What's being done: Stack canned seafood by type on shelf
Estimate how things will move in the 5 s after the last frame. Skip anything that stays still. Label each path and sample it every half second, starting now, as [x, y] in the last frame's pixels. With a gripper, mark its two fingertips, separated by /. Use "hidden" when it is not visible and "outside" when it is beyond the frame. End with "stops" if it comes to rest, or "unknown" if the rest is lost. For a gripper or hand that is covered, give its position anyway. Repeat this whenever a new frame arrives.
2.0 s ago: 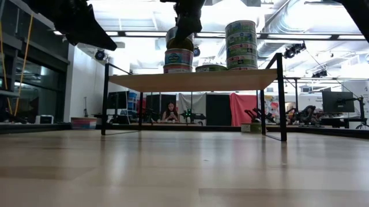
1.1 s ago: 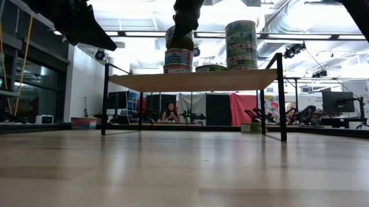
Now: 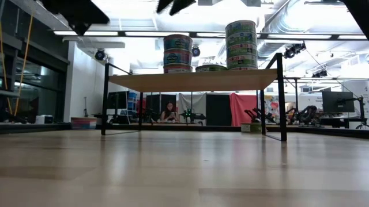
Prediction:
blue and pink salmon can: hidden hidden hidden hidden hidden [134, 135] [134, 135] [137, 136] [116, 127] [88, 115] [81, 111]
robot's left gripper: [110, 23]/[110, 23] [51, 8]/[51, 8] outside outside outside [132, 107]/[132, 107] [119, 97]/[119, 97] [112, 119]/[112, 119] [110, 120]/[110, 120] [101, 125]/[101, 125] [67, 80]/[67, 80]
robot's right gripper: [159, 14]/[170, 15] [168, 11]/[175, 31] outside outside [329, 30]/[329, 30] [238, 61]/[238, 61] [209, 136]/[209, 136] [191, 145]/[191, 145] [165, 91]/[165, 91] [136, 62]/[136, 62] outside

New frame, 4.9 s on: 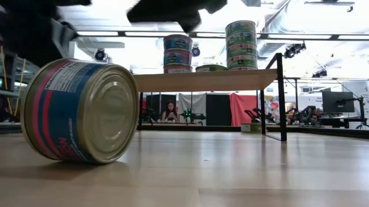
blue and pink salmon can: [80, 111] [89, 112] [99, 112] [105, 113] [113, 113] [122, 113] [128, 115] [131, 115] [134, 107] [128, 65] [130, 24]
robot's left gripper: [78, 87]/[78, 87] [10, 77]/[10, 77] [3, 67]/[3, 67] [2, 53]/[2, 53] [8, 63]/[8, 63] outside [4, 95]/[4, 95] [19, 100]/[19, 100] [26, 103]/[26, 103] [82, 23]/[82, 23] outside
robot's right gripper: [131, 20]/[131, 20] outside [136, 21]/[107, 17] [139, 66]/[110, 51] [140, 74]/[112, 60] [158, 83]/[126, 73] [143, 76]/[128, 77] [143, 80]/[136, 85] [138, 108]/[134, 108] [129, 78]/[132, 84] outside

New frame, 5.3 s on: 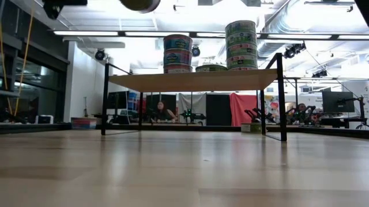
blue and pink salmon can: [140, 0] [167, 3] [180, 24] [178, 25] [178, 27] stops
robot's left gripper: [87, 2]/[87, 2] [100, 24]/[100, 24] [106, 33]/[106, 33] [106, 32]/[106, 32] [106, 31]/[106, 31] [106, 31]/[106, 31] outside outside outside [96, 3]/[96, 3] [97, 4]/[97, 4]
robot's right gripper: outside outside [177, 22]/[178, 17] [174, 26]/[175, 20] [173, 26]/[175, 22] [171, 26]/[172, 23] [165, 15]/[168, 11] outside outside [210, 30]/[209, 36] [256, 82]/[255, 82]

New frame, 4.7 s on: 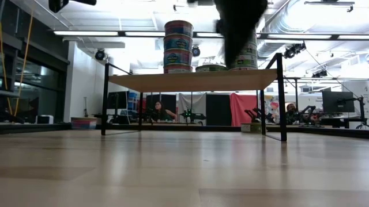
blue and pink salmon can: [178, 43] [178, 43] [181, 45] [183, 46] [184, 47] stops
blue and pink salmon can: [179, 29] [179, 29] [182, 31] [184, 32] [184, 33] stops
blue and pink salmon can: [84, 123] [84, 123] [84, 123] [84, 123] [84, 123] [84, 123] [84, 123] [91, 124] [93, 124] [75, 124] [57, 124]
wooden shelf with black frame: [195, 88] [195, 88] [198, 90] [200, 91] [201, 91] stops
robot's left gripper: [96, 3]/[96, 3] [97, 4]/[97, 4] [100, 10]/[100, 10] [94, 47]/[94, 47] [82, 96]/[82, 96] [92, 107]/[92, 107] [91, 111]/[91, 111] [96, 119]/[96, 119] [95, 122]/[95, 122] [66, 120]/[66, 120] [54, 118]/[54, 118]
robot's right gripper: [227, 65]/[226, 65] [258, 79]/[258, 79] [261, 85]/[261, 85] [269, 84]/[269, 84] [256, 41]/[256, 41] [250, 0]/[250, 0] outside stops

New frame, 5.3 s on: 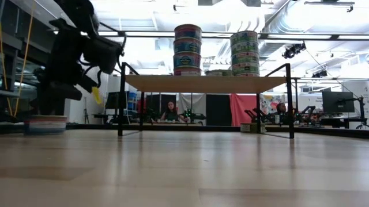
blue and pink salmon can: [46, 125] [18, 126] [3, 128] [66, 130] [128, 132] [179, 133] [179, 133] [167, 128] [153, 122] [139, 116] [140, 116]
robot's left gripper: [43, 117]/[43, 117] [11, 117]/[11, 117] outside [117, 113]/[117, 113] [194, 112]/[194, 112] [145, 90]/[145, 90] [151, 108]/[151, 108] [146, 115]/[146, 115] [130, 131]/[130, 131] [93, 134]/[93, 134] [68, 107]/[68, 107]
robot's right gripper: outside outside outside [286, 29]/[286, 29] [303, 27]/[303, 27] [285, 95]/[285, 95] [242, 133]/[242, 133] [209, 119]/[209, 119] [180, 74]/[180, 74] [169, 30]/[169, 30] [164, 36]/[149, 46]

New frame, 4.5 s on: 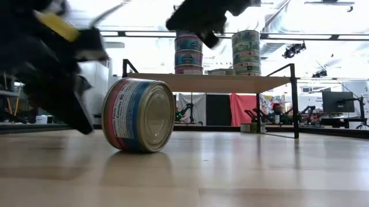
blue and pink salmon can: [139, 116] [140, 116] [145, 116] [149, 115] [154, 99] [167, 65] [179, 32] [187, 12] stops
robot's left gripper: [93, 134]/[93, 134] [68, 107]/[68, 107] [66, 107]/[66, 107] [65, 109]/[65, 109] [78, 62]/[78, 62] [91, 49]/[91, 49] stops
robot's right gripper: [169, 30]/[169, 30] [164, 36]/[149, 46] [178, 80]/[145, 81] [184, 110]/[149, 107] [155, 70]/[141, 68] outside [183, 4]/outside [187, 14]/[187, 6] [189, 19]/[189, 11] [187, 19]/[188, 12] [186, 21]/[188, 14]

